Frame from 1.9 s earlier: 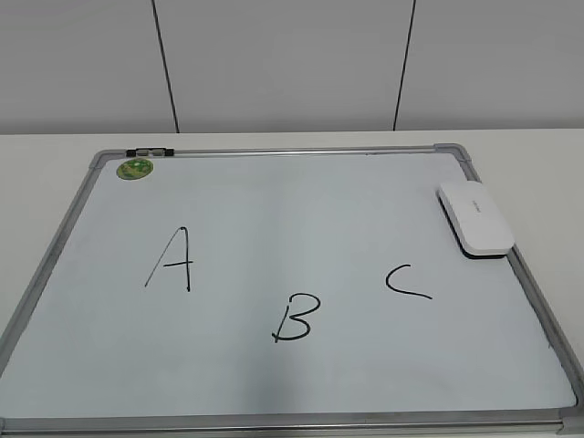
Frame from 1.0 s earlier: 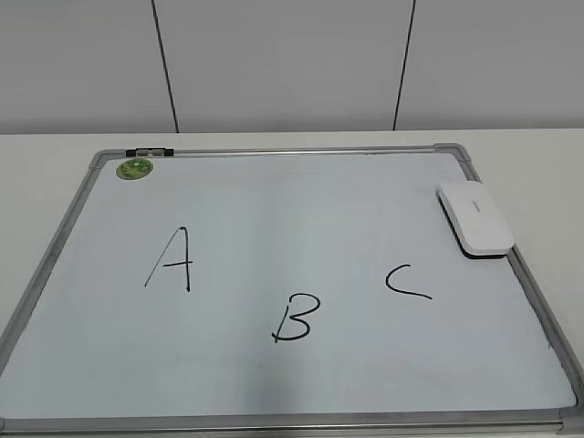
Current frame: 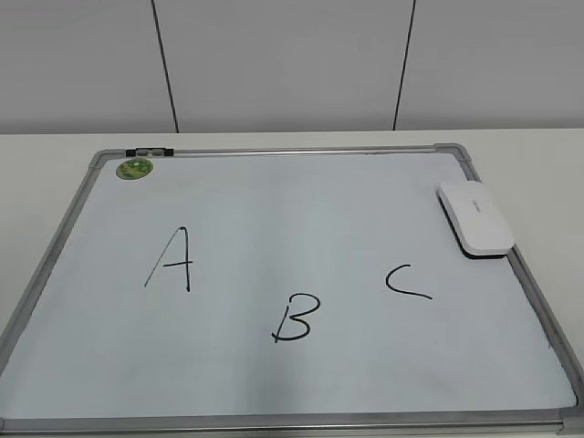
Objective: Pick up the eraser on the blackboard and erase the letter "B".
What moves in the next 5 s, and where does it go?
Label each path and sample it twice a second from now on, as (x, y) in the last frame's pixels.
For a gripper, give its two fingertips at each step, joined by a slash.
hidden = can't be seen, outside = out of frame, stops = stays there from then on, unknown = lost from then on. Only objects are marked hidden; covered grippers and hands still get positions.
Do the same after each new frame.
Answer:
robot's left gripper: outside outside outside (3, 192)/(26, 191) (17, 204)/(39, 205) (38, 218)/(58, 219) (46, 238)/(66, 238) (59, 239)/(61, 239) stops
robot's right gripper: outside outside outside outside outside outside outside outside outside outside (520, 251)/(575, 254)

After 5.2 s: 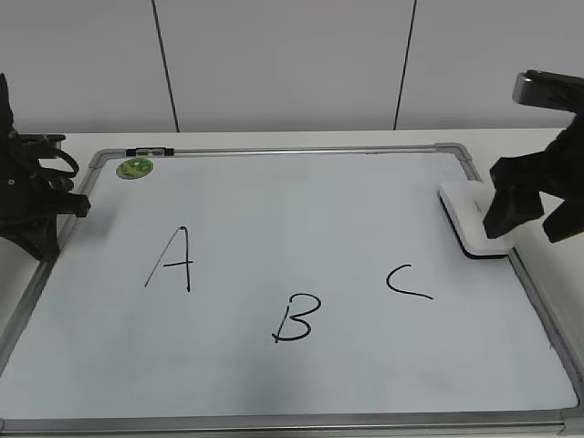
white eraser: (475, 219) (475, 219) (475, 219) (475, 219) (475, 219) (477, 219) (476, 219) (472, 217) (446, 218) (387, 223) (349, 242)
robot's right gripper: (489, 234)/(540, 237) (461, 202)/(509, 201) (461, 209)/(515, 210) (449, 211)/(499, 212) (446, 217)/(496, 218) (448, 219)/(494, 220) (450, 221)/(490, 222) (450, 223)/(490, 223) (415, 206)/(454, 207) (335, 202)/(374, 195) (311, 243)/(352, 232)

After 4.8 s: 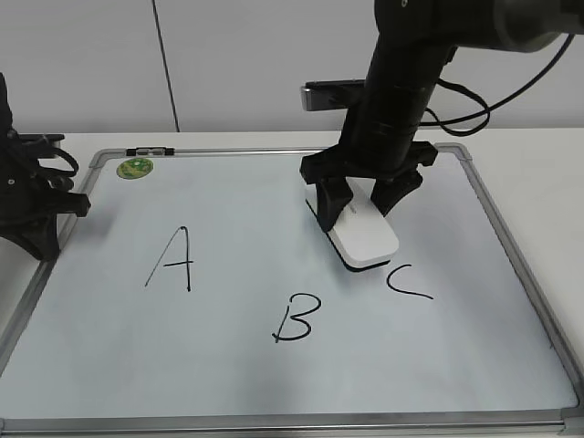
white eraser: (352, 226) (343, 265) (336, 288) (329, 300) (322, 311) (318, 317) (318, 317) (318, 316) (317, 309) (316, 301) (309, 304)
robot's right gripper: (325, 225)/(366, 216) (301, 265)/(342, 249) (317, 293)/(357, 275) (313, 301)/(350, 282) (306, 309)/(344, 291) (255, 352)/(295, 326) (253, 366)/(292, 333) (295, 321)/(331, 290) (325, 297)/(362, 274) (291, 300)/(331, 282) (283, 310)/(323, 291)

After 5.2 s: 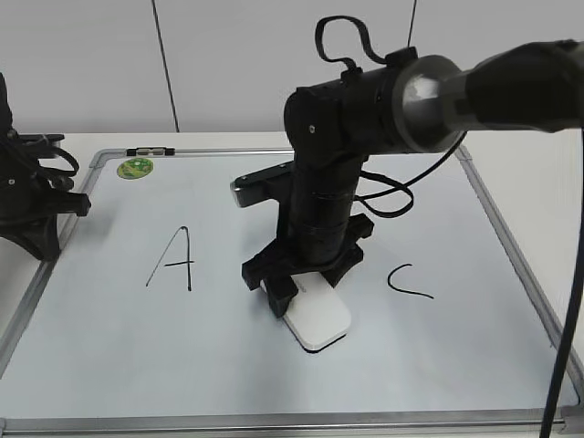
white eraser: (306, 307) (284, 326) (291, 323) (318, 309) (354, 289) (402, 261) (449, 230) (472, 211) stops
robot's right gripper: (275, 317)/(314, 296) (255, 338)/(295, 311) (268, 328)/(309, 305) (290, 316)/(332, 296) (330, 294)/(371, 277) (363, 258)/(404, 242) (442, 233)/(485, 226) (447, 211)/(488, 208) (451, 213)/(492, 211) stops

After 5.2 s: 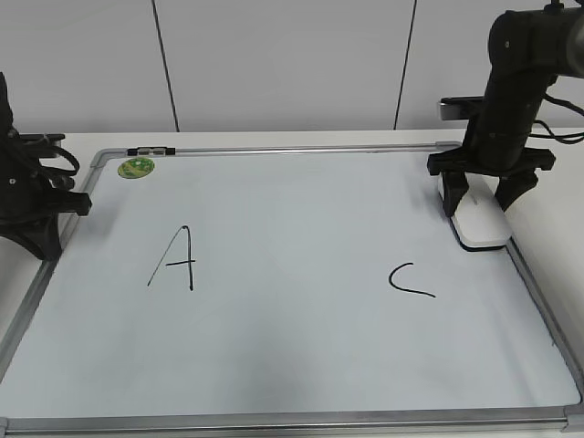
robot's left gripper: (64, 240)/(66, 240) (64, 240)/(66, 240) (50, 233)/(76, 232) (21, 193)/(69, 193) outside/(32, 121) outside outside outside stops
robot's right gripper: (452, 213)/(492, 211) (448, 212)/(497, 209) (449, 191)/(498, 188) (459, 154)/(507, 153) (487, 108)/(540, 108) (475, 127)/(534, 121) (538, 179)/outside outside outside stops

